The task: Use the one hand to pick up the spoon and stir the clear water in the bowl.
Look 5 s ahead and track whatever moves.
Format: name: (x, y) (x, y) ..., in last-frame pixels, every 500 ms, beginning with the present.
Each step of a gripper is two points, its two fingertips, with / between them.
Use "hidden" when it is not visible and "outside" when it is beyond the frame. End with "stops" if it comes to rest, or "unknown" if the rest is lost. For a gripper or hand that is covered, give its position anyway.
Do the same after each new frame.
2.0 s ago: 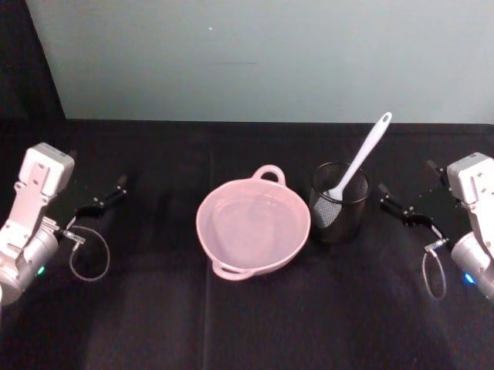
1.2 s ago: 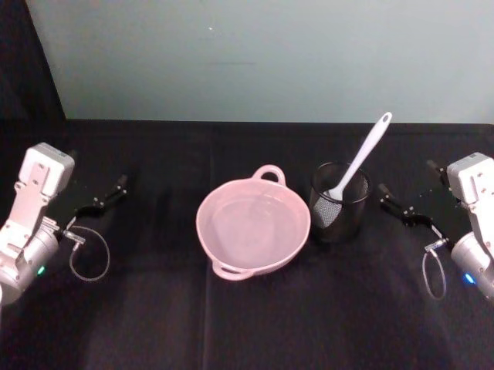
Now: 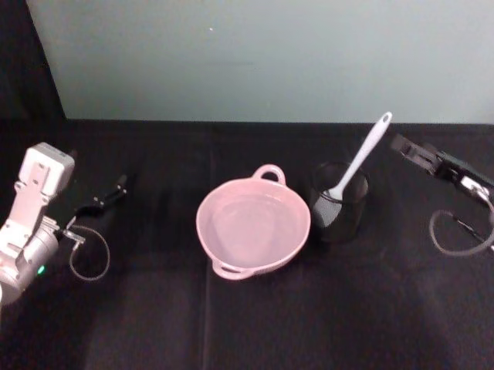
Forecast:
white silicone spatula: (351, 172) (351, 172) (351, 172) (351, 172) (351, 172) (355, 166) (374, 144) (358, 124) (292, 137) (263, 171) (241, 192)
robot's right gripper: (393, 143)/(421, 149) (365, 138)/(392, 144) (357, 136)/(385, 141) (361, 137)/(381, 140) (370, 138)/(376, 140) (374, 137)/(378, 137) (394, 107)/(398, 104) (380, 82)/(383, 77) (290, 108)/(293, 103) (264, 148)/(267, 143) (245, 175)/(248, 170)

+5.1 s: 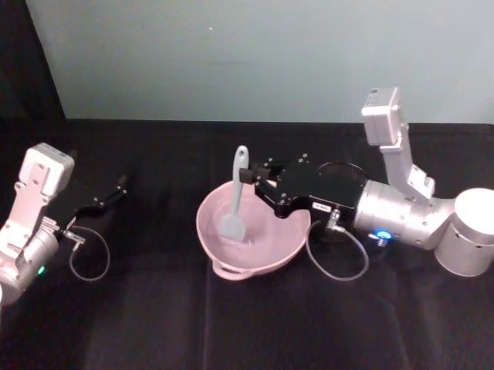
white silicone spatula: (236, 196) (251, 177) (267, 180) (254, 193) (246, 175) (268, 173) (255, 196) (247, 205) (257, 202) (268, 200) (249, 187)
robot's right gripper: (240, 174)/(243, 169) (251, 146)/(255, 142) (279, 159)/(283, 154) (252, 179)/(255, 174) (246, 149)/(250, 144) (278, 141)/(282, 137) (266, 181)/(269, 176) (240, 170)/(244, 165) (272, 151)/(276, 146) (274, 176)/(278, 172) (249, 167)/(253, 163)

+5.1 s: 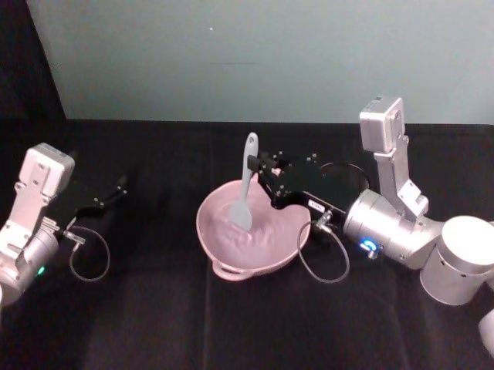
white silicone spatula: (245, 184) (276, 180) (259, 213) (238, 193) (267, 173) (259, 175) (251, 177) (257, 186) (272, 200) (258, 185) (262, 184)
robot's right gripper: (250, 161)/(254, 157) (281, 157)/(285, 153) (265, 189)/(269, 184) (242, 169)/(247, 165) (271, 153)/(276, 149) (270, 176)/(274, 172) (246, 167)/(251, 163) (278, 148)/(283, 145) (278, 178)/(283, 174) (253, 171)/(257, 167) (278, 146)/(283, 143)

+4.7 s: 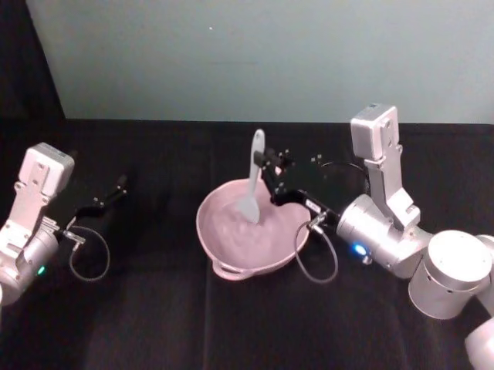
white silicone spatula: (253, 179) (269, 187) (252, 197) (248, 197) (266, 190) (263, 184) (260, 179) (265, 169) (284, 151) (312, 132) (362, 117)
robot's right gripper: (256, 158)/(261, 154) (286, 156)/(291, 152) (254, 182)/(258, 178) (243, 169)/(248, 164) (269, 169)/(273, 165) (249, 184)/(254, 180) (247, 161)/(251, 157) (269, 160)/(274, 156) (279, 153)/(283, 149) (339, 86)/(343, 85) (400, 77)/(404, 77)

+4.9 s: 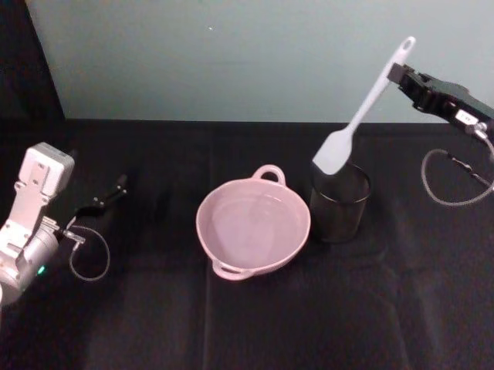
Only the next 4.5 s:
white silicone spatula: (360, 113) (370, 134) (363, 155) (356, 172) (354, 178) (355, 179) stops
robot's right gripper: (393, 73)/(398, 73) (400, 96)/(404, 96) (387, 125)/(391, 126) (380, 138)/(384, 138) (376, 144)/(379, 144) (376, 144)/(380, 144) (367, 143)/(384, 143) (358, 148)/(392, 142) (376, 160)/(417, 137) (434, 177)/(486, 157)

